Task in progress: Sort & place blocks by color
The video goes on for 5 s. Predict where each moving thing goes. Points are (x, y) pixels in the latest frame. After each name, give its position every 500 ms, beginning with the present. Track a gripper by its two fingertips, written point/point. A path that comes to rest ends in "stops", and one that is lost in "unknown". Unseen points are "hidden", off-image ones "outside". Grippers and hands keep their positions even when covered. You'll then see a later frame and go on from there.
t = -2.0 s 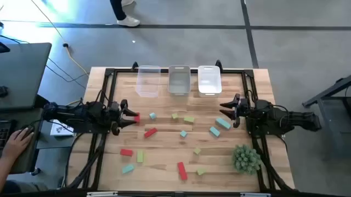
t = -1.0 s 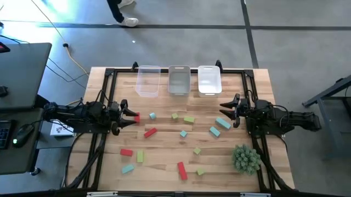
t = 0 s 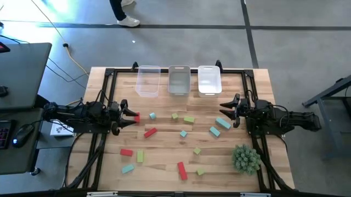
robot's right gripper: (219, 110)/(219, 105) (219, 110)/(219, 105) (219, 110)/(219, 105) (219, 110)/(219, 105) (219, 110)/(219, 105) (219, 110)/(219, 105) (219, 110)/(219, 105) (219, 110)/(219, 105) (219, 109)/(220, 105) (227, 101)/(228, 96) (227, 93)/(230, 86)

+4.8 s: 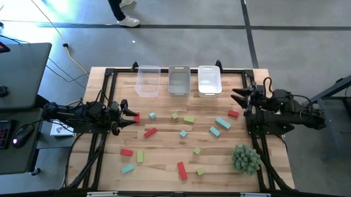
long light blue block: (223, 123) (223, 123) (223, 123) (223, 123) (223, 123) (223, 123) (223, 123) (221, 123) (219, 124) (205, 114) (197, 90)
robot's right gripper: (230, 95)/(231, 90) (223, 97)/(227, 91) (220, 110)/(225, 105) (218, 118)/(223, 113) (219, 123)/(224, 117) (219, 124)/(223, 118) (220, 124)/(224, 118) (220, 125)/(223, 122) (215, 124)/(217, 122) (201, 113)/(203, 111) (195, 89)/(197, 87)

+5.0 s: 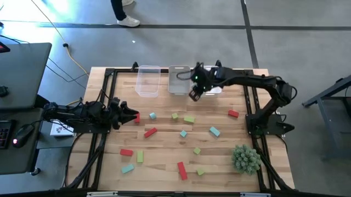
long light blue block: (197, 90) (204, 82) (209, 77) (209, 83) (207, 85) stops
robot's left gripper: (139, 113)/(137, 117) (139, 110)/(138, 113) (138, 107)/(138, 110) (138, 106)/(138, 108) (138, 105)/(138, 108) (138, 104)/(138, 107) (134, 99)/(134, 102) (133, 98)/(135, 102) (133, 100)/(138, 101) (133, 106)/(138, 106) (132, 110)/(138, 111)
robot's right gripper: (195, 89)/(197, 87) (201, 70)/(204, 68) (208, 77)/(211, 75) (208, 82)/(211, 81) (207, 82)/(211, 80) (206, 82)/(211, 80) (202, 78)/(207, 76) (196, 75)/(201, 73) (195, 75)/(200, 73) (198, 79)/(202, 76) (198, 79)/(202, 76)

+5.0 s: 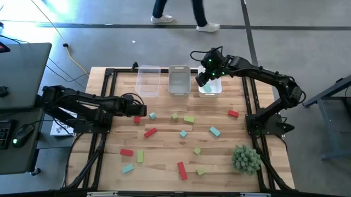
red block: (137, 117) (137, 117) (137, 117) (137, 117) hidden (145, 97) (144, 81) (140, 74) (148, 76) hidden hidden
robot's left gripper: (132, 110)/(138, 111) (133, 114)/(140, 114) (134, 116)/(140, 116) (135, 116)/(138, 117) (139, 113)/(142, 114) (144, 94)/(147, 96) (144, 79)/(147, 81) (141, 73)/(143, 74) (147, 74)/(149, 76) (147, 78)/(150, 80) (147, 79)/(151, 82)
robot's right gripper: (198, 79)/(202, 76) (198, 79)/(202, 76) (198, 79)/(202, 75) (198, 79)/(202, 76) (196, 81)/(201, 78) (194, 85)/(199, 82) (193, 87)/(198, 85) (191, 90)/(197, 88) (191, 91)/(196, 89) (190, 95)/(195, 93) (189, 101)/(194, 98)

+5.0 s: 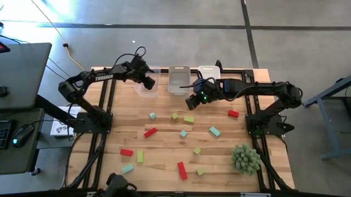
small green cube: (197, 151) (197, 151) (197, 151) hidden hidden hidden hidden hidden hidden hidden (172, 72)
robot's left gripper: (147, 79)/(151, 82) (149, 77)/(152, 81) (151, 83)/(154, 87) (153, 94)/(156, 98) (155, 103)/(158, 107) (153, 106)/(157, 110) (153, 106)/(157, 110) (153, 104)/(157, 109) (151, 97)/(155, 102) (149, 90)/(153, 95) (148, 87)/(152, 91)
robot's right gripper: (189, 101)/(194, 98) (192, 115)/(196, 111) (196, 129)/(200, 125) (198, 142)/(202, 138) (199, 152)/(203, 147) (196, 154)/(201, 146) (195, 155)/(200, 146) (195, 152)/(197, 149) (184, 137)/(186, 134) (172, 111)/(174, 109) (170, 87)/(171, 84)

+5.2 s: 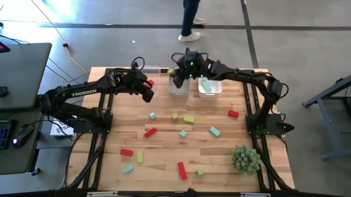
small green cube: (172, 72) (178, 70) (179, 79) hidden (177, 85) stops
robot's left gripper: (147, 87)/(152, 91) (147, 87)/(152, 90) (147, 87)/(152, 90) (147, 87)/(152, 90) (148, 89)/(152, 91) (148, 94)/(153, 97) (149, 108)/(154, 112) (149, 122)/(153, 128) (148, 128)/(152, 134) (146, 131)/(150, 137) (148, 133)/(149, 135)
robot's right gripper: (171, 75)/(173, 72) (176, 74)/(178, 72) (179, 84)/(181, 82) (180, 87)/(182, 84) (178, 85)/(182, 81) (176, 76)/(179, 70) (178, 72)/(181, 67) (178, 84)/(182, 79) (177, 92)/(181, 86) stops

